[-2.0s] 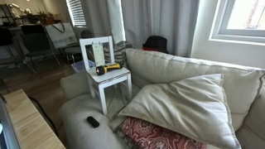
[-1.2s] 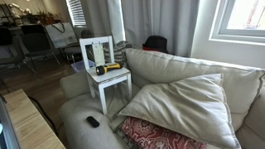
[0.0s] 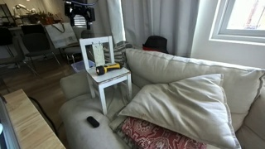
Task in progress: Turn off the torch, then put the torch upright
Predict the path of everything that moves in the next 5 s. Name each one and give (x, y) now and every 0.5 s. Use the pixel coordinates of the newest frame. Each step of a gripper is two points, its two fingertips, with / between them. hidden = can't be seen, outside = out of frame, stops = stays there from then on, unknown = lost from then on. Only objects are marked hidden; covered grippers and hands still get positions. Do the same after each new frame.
gripper: (88, 29)/(74, 26) (102, 41)/(90, 39) (105, 56)/(93, 54) (105, 57)/(94, 55) (108, 61)/(99, 58) (108, 64)/(104, 63) (106, 64)/(106, 64) stops

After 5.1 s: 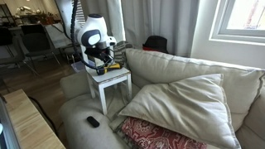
gripper: (107, 65)/(107, 65) (106, 65)/(106, 65) (107, 65)/(107, 65) (108, 65)/(108, 65) (107, 65)/(107, 65) (106, 65)/(106, 65) (106, 65)/(106, 65) (106, 66)/(106, 66) (107, 65)/(107, 65) (110, 63)/(108, 62) (114, 61)/(106, 59)

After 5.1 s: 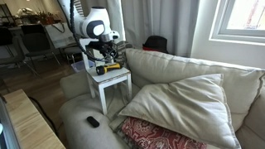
yellow and black torch: (108, 69) (108, 69) (108, 69) (108, 69) (108, 68) (106, 66) (105, 65) (104, 64) (104, 67) stops
gripper: (114, 61)/(106, 59) (118, 63)/(109, 60) (120, 66)/(111, 63) (120, 67)/(112, 64) (120, 67)/(114, 66) (116, 63)/(109, 61) (113, 61)/(107, 60) (112, 59)/(105, 58) (112, 56)/(104, 55) (115, 57)/(105, 55) (113, 60)/(102, 59)

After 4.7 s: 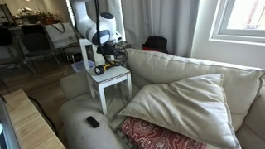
yellow and black torch: (104, 68) (104, 68) (104, 68) (104, 68) (105, 68) (106, 68) (106, 67) (106, 64) (105, 63) (104, 61) (103, 61)
gripper: (116, 58)/(105, 57) (112, 60)/(101, 60) (116, 62)/(106, 62) (114, 64)/(104, 63) (114, 66)/(105, 65) (114, 67)/(109, 66) (114, 66)/(109, 65) (113, 60)/(108, 59) (111, 58)/(105, 56) (109, 55)/(103, 55) (108, 54)/(102, 53)

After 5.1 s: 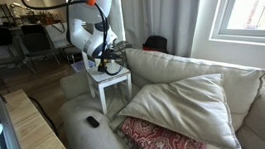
gripper: (108, 54)/(102, 53) (106, 52)/(100, 52) (106, 52)/(100, 52) (106, 51)/(100, 51) (108, 51)/(102, 52) (110, 52)/(104, 53) (113, 51)/(102, 52) (112, 55)/(101, 54) (113, 59)/(101, 57) (115, 59)/(103, 57) (115, 53)/(101, 51)

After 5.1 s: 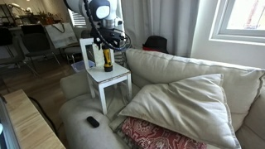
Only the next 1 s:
gripper: (114, 52)/(100, 50) (110, 42)/(95, 39) (112, 35)/(96, 33)

